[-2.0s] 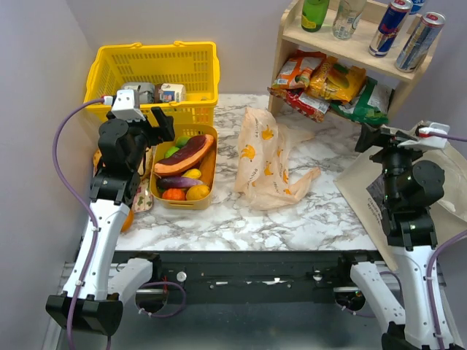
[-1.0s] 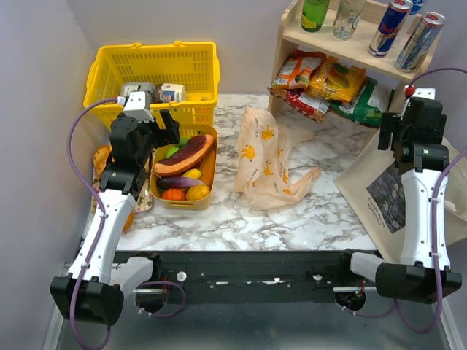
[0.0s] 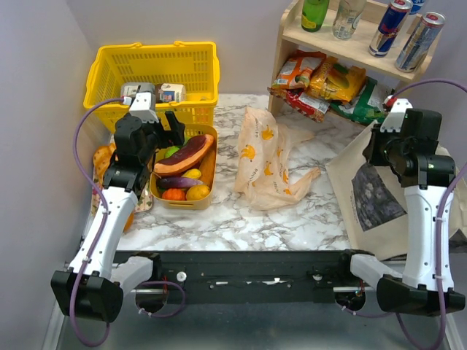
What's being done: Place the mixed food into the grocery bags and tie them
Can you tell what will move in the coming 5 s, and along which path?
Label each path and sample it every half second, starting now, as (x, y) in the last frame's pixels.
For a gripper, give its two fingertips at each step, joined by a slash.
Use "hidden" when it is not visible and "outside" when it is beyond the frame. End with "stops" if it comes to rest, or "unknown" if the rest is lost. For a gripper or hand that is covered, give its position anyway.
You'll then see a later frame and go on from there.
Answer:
beige canvas tote bag: (397, 190) (371, 191) (325, 188) (304, 187) (295, 187) stops
banana-print plastic bag: (271, 160) (261, 158) (245, 162) (238, 162) (235, 163) stops
robot's left gripper: (158, 124)/(183, 124) (160, 124)/(185, 125) (196, 127)/(217, 129) (219, 130)/(236, 130) (243, 138)/(259, 142) (250, 143)/(250, 143) (242, 144)/(242, 144) (243, 145)/(243, 145) stops
robot's right gripper: (364, 152)/(367, 152) (325, 163)/(328, 162) (273, 177)/(274, 175) (241, 178)/(242, 176) (238, 179)/(239, 177) (248, 180)/(261, 161) (285, 150)/(300, 146) (283, 193)/(301, 186) (350, 92)/(380, 93) (417, 44)/(451, 46) (414, 32)/(445, 31)

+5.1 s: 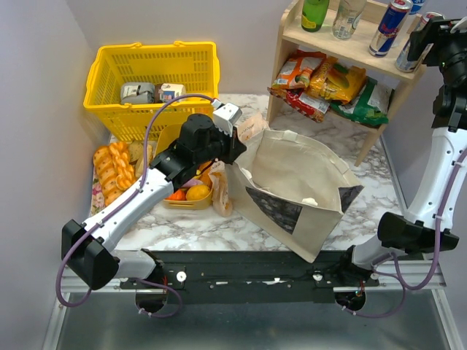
silver drink can: (420, 42) (420, 42) (419, 41) (419, 45) (421, 52) (330, 118) (279, 172) (264, 189) (263, 195) stops
robot's right gripper: (413, 32)/(444, 30) (408, 34)/(435, 31) (407, 33)/(430, 29) (409, 31)/(432, 28) (423, 27)/(450, 24) (308, 119)/(325, 111) (263, 181)/(274, 173) (259, 198)/(270, 190) (256, 196)/(272, 183) (310, 99)/(340, 92) (377, 50)/(410, 53)

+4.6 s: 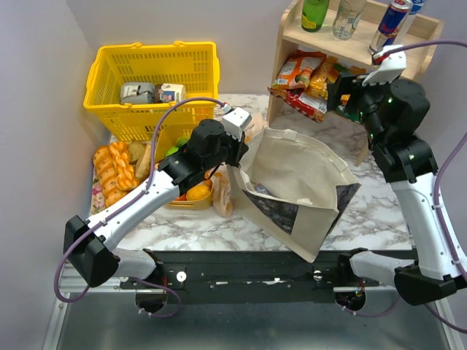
blue Red Bull can: (390, 28) (390, 28) (390, 27) (392, 27) (393, 34) (367, 73) (304, 147) (275, 186) (274, 194) (277, 196) (278, 197)
robot's right gripper: (328, 83)/(360, 80) (376, 46)/(408, 48) (368, 40)/(397, 43) (370, 35)/(391, 39) (376, 44)/(395, 47) (324, 76)/(344, 71) (267, 169)/(278, 158) (275, 217)/(285, 208) (269, 224)/(283, 215) (268, 216)/(285, 205) (293, 112)/(315, 105)

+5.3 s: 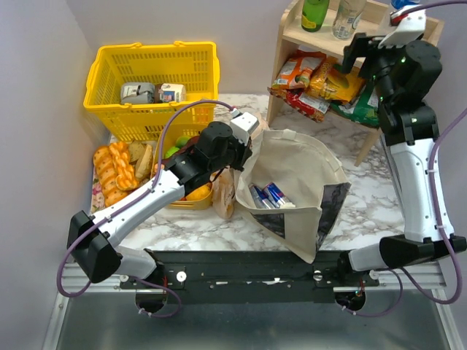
blue-label plastic bottle: (401, 11) (401, 11) (401, 11) (401, 11) (401, 11) (398, 18) (393, 37) (305, 108) (285, 165) (269, 190) (268, 197)
robot's right gripper: (346, 47)/(381, 46) (373, 26)/(405, 30) (374, 30)/(404, 36) (376, 24)/(402, 30) (380, 23)/(399, 27) (378, 20)/(400, 21) (369, 34)/(394, 30) (280, 155)/(293, 148) (278, 200)/(291, 195) (271, 230)/(285, 223) (277, 234)/(291, 228)

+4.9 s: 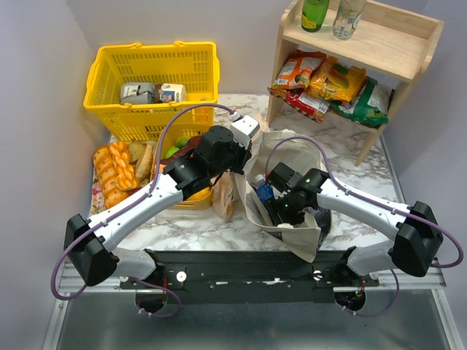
beige canvas tote bag: (283, 192) (283, 192) (286, 192) (287, 192) (287, 192) (286, 192) (284, 192) (291, 169) (312, 157) (314, 160) (316, 163)
blue-label plastic bottle: (268, 197) (269, 199) (273, 200) (275, 201) (275, 201) (276, 201) (275, 201) (283, 184) (301, 170) hidden hidden
robot's left gripper: (250, 154)/(250, 154) (250, 155)/(250, 155) (249, 154)/(249, 154) (249, 154)/(249, 154) (248, 153)/(248, 153) (248, 154)/(248, 154) (249, 154)/(249, 154) (254, 150)/(254, 150) (281, 135)/(281, 135) (276, 130)/(295, 140) (226, 138)/(251, 145)
robot's right gripper: (276, 234)/(291, 227) (270, 235)/(290, 225) (271, 210)/(286, 199) (284, 167)/(310, 159) (314, 162)/(344, 162) (310, 179)/(336, 185) (312, 196)/(319, 198) (326, 153)/(326, 153) (364, 143)/(364, 143) (369, 132)/(398, 141) (343, 109)/(370, 107)

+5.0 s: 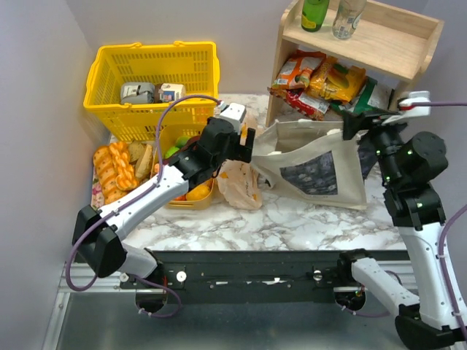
beige canvas tote bag: (316, 163) (314, 163) (319, 162) (326, 160) (327, 158) (332, 157) stops
banana-print plastic bag: (240, 157) (240, 157) (240, 157) (240, 157) (242, 157) (243, 158) (244, 159) (232, 150) (216, 156) (208, 147) (199, 147)
robot's left gripper: (226, 138)/(251, 145) (229, 145)/(251, 154) (214, 126)/(235, 137) (161, 136)/(185, 134) (199, 150)/(221, 154) (224, 150)/(243, 157) (233, 161)/(233, 161) (222, 141)/(222, 141) (201, 147)/(201, 147) (192, 144)/(192, 144) (182, 142)/(182, 142)
robot's right gripper: (343, 109)/(370, 107) (300, 118)/(323, 108) (288, 113)/(310, 101) (209, 167)/(225, 150) (244, 160)/(266, 152) (262, 164)/(284, 158) (265, 164)/(288, 158) (271, 157)/(291, 144) (261, 162)/(275, 145) (245, 171)/(258, 151) (233, 157)/(248, 136)

